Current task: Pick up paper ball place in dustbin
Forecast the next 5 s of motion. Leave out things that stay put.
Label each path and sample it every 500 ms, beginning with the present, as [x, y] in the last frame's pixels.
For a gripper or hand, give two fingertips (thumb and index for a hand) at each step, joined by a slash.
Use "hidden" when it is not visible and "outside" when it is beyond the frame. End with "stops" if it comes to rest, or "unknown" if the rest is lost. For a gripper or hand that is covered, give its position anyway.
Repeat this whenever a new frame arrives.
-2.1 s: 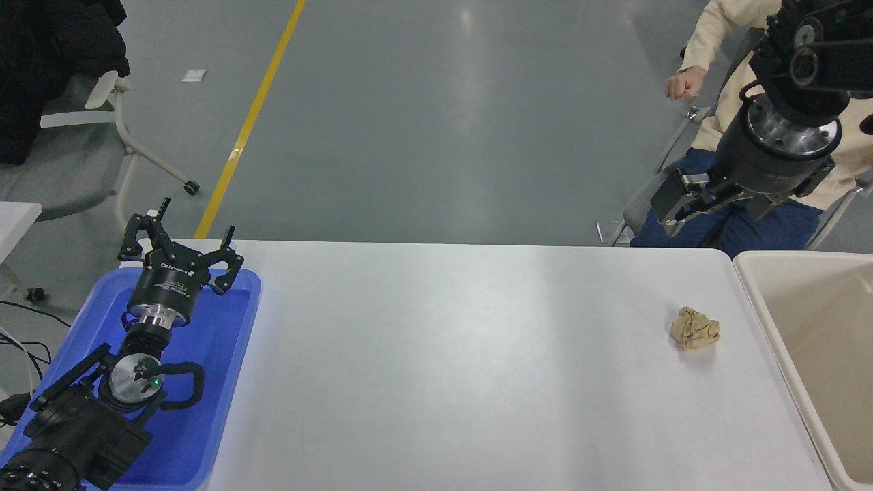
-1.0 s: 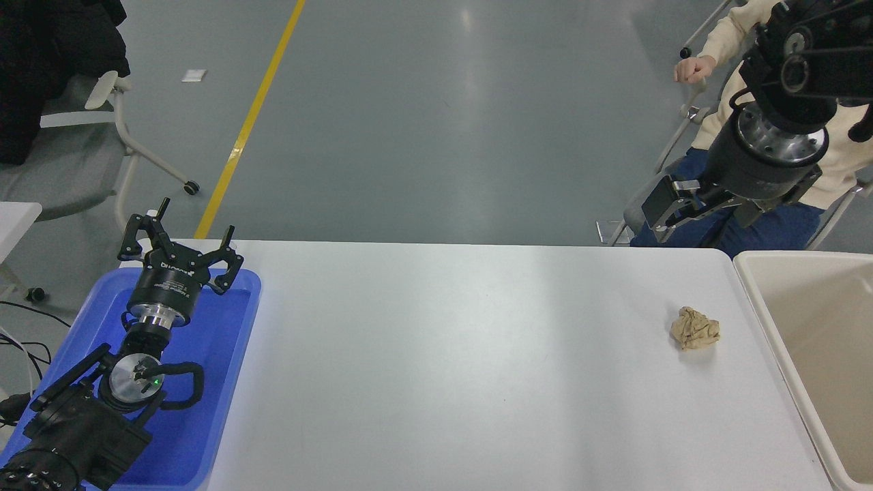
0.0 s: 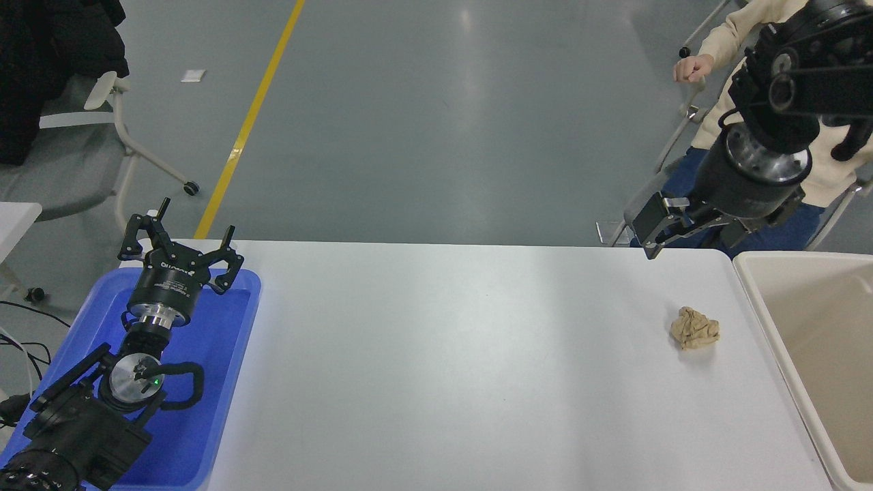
crumpled brown paper ball: [694, 329] [694, 329] [694, 329] [694, 329] [694, 329] [692, 328] [686, 332] [688, 334] [693, 335] [694, 322] [711, 266]
human hand on the left: [700, 75]/[687, 80] [701, 76]/[689, 82] [701, 74]/[689, 79] [701, 75]/[689, 81] [692, 95]/[679, 100] [675, 125]/[664, 132] [681, 135]/[670, 143] [755, 140]/[747, 151] [755, 145]/[750, 159] [747, 136]/[740, 155] [743, 148]/[733, 163]
human hand on the right: outside outside outside outside [842, 210]/[848, 220] [828, 211]/[835, 221] [816, 195]/[821, 207] [796, 159]/[791, 174] [789, 164]/[784, 176] [802, 151]/[790, 172] outside
robot's right gripper: [653, 254]/[725, 245] [651, 262]/[716, 256] [669, 274]/[729, 276] [691, 293]/[746, 301] [680, 312]/[729, 324] [683, 320]/[712, 327] [687, 332]/[687, 332] [691, 328]/[691, 328] [691, 332]/[691, 332] [692, 311]/[692, 311] [715, 247]/[715, 247]

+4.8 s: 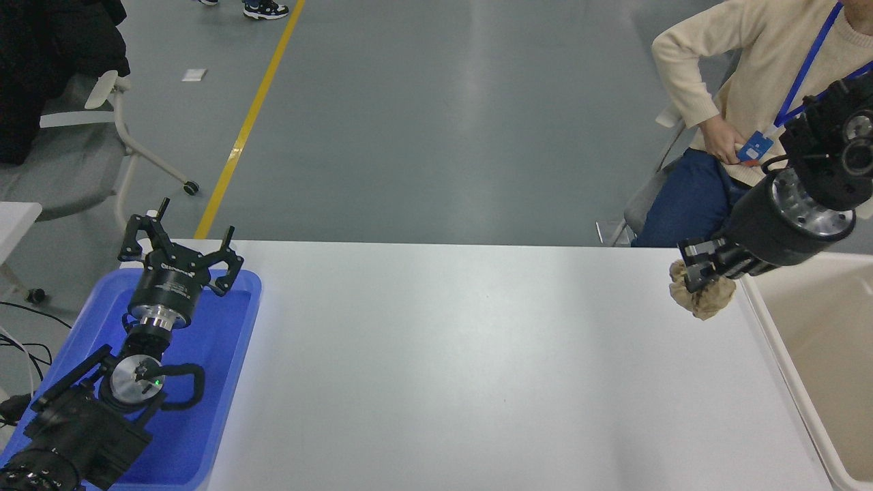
crumpled brown paper ball: [701, 289] [725, 234] [803, 243] hidden hidden hidden hidden hidden hidden hidden hidden
human hand on the left: [745, 143]/[737, 162] [739, 155]/[729, 164] [729, 145]/[720, 158] [740, 157]/[727, 169] [742, 158]/[728, 172] [742, 158]/[728, 171] [742, 158]/[728, 170] [742, 158]/[728, 170] [741, 161]/[727, 174] [741, 173]/[727, 184] [744, 177]/[730, 188]
human hand on the right: outside outside outside [791, 184]/[795, 200] [791, 184]/[796, 202] [792, 184]/[797, 202] [793, 184]/[797, 202] [793, 184]/[797, 202] [790, 184]/[794, 201] [791, 198]/[794, 213] [824, 249]/[830, 263]
robot's right gripper: [702, 273]/[702, 273] [725, 223]/[725, 223] [826, 240]/[826, 240] outside outside outside outside [872, 343]/outside [865, 320]/outside [821, 268]/[841, 319] [716, 216]/[701, 263]

